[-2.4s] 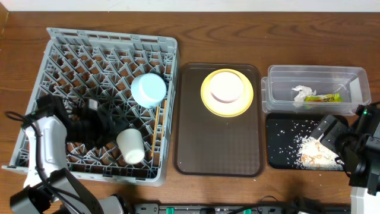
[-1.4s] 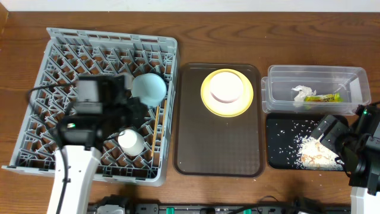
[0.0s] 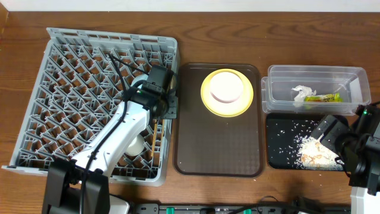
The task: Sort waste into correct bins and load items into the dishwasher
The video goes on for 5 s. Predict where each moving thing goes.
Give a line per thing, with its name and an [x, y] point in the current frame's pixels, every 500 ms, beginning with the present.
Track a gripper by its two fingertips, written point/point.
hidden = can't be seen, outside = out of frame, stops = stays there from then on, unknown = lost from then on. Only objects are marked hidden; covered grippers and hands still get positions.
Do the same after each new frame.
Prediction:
left gripper: [169, 89]/[169, 105] [169, 87]/[169, 103] [170, 86]/[170, 101] [170, 84]/[170, 99] [169, 84]/[169, 98] [172, 82]/[172, 98] [213, 73]/[210, 90] [232, 80]/[239, 96] [228, 88]/[237, 99] [223, 90]/[230, 100] [225, 88]/[233, 98]

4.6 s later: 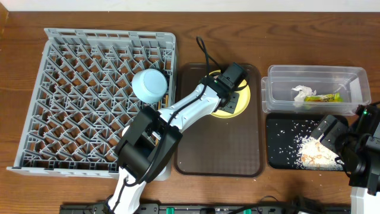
pale pink bowl: hidden hidden [213, 90] [213, 90] [209, 96] [205, 103] [203, 107] [203, 107] [204, 108] [201, 111] hidden
yellow plate: [224, 94] [224, 94] [224, 94] [224, 94] [220, 102] [216, 112] [214, 117] stops
left gripper: [222, 90]/[229, 100] [227, 90]/[236, 100] [231, 96]/[241, 107] [224, 101]/[234, 111] [216, 113]/[226, 123] [207, 126]/[217, 134] [204, 130]/[214, 138] [209, 122]/[216, 128] [214, 114]/[218, 119] [213, 115]/[217, 119] [185, 90]/[189, 96]

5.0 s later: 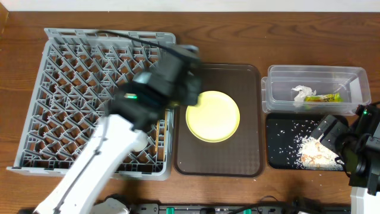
pale pink bowl: hidden [122, 66] [122, 73] [122, 80] [123, 89] [122, 96] [122, 98] [122, 99] [121, 100] [117, 100] [116, 99]
left gripper: [185, 90]/[189, 96] [140, 64]/[137, 70] [122, 61]/[116, 65] [120, 68]/[114, 73] [118, 76]/[111, 82] [107, 84]/[102, 97] [95, 85]/[91, 101] [128, 84]/[122, 96] [129, 89]/[123, 100] [122, 89]/[116, 99] [173, 87]/[168, 103]

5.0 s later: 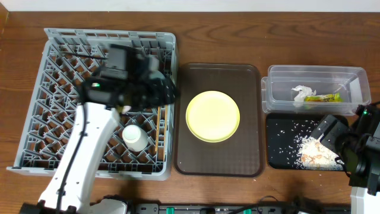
yellow plate: [213, 117] [213, 117] [213, 117] [221, 127] [223, 130] [223, 129] [222, 128] [219, 125] [214, 121] stops
left gripper: [173, 87]/[168, 103] [217, 109]/[211, 125] [228, 122]/[220, 136] [241, 135]/[232, 150] [233, 130]/[224, 145] [228, 124]/[221, 139] [244, 136]/[238, 149] [241, 133]/[235, 145] [237, 130]/[232, 141] [226, 112]/[218, 126] [233, 117]/[226, 130]

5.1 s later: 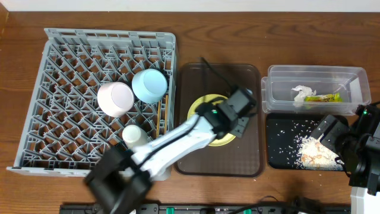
left gripper: [236, 119]/[229, 132] [234, 121]/[228, 132] [234, 118]/[228, 129] [234, 116]/[227, 130] [230, 118]/[224, 132] [235, 120]/[230, 132] [234, 122]/[229, 132] [233, 122]/[227, 133] [231, 120]/[224, 133] [225, 123]/[218, 135] [227, 125]/[218, 137]

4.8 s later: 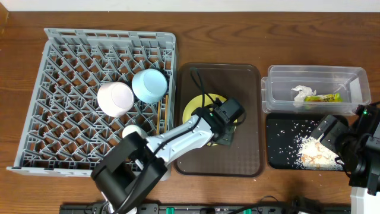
yellow plate: [209, 119] [211, 121] [216, 125] [225, 130] [224, 124] [223, 123] [228, 124] [224, 124] [203, 99] [174, 68] [151, 44]
left gripper: [224, 125]/[216, 138] [230, 123]/[221, 137] [236, 125]/[228, 138] [241, 135]/[234, 146] [233, 121]/[225, 134] [212, 112]/[205, 125] [209, 116]/[203, 125] [205, 117]/[200, 123] [189, 105]/[184, 107] [166, 77]/[161, 79] [150, 53]/[145, 55]

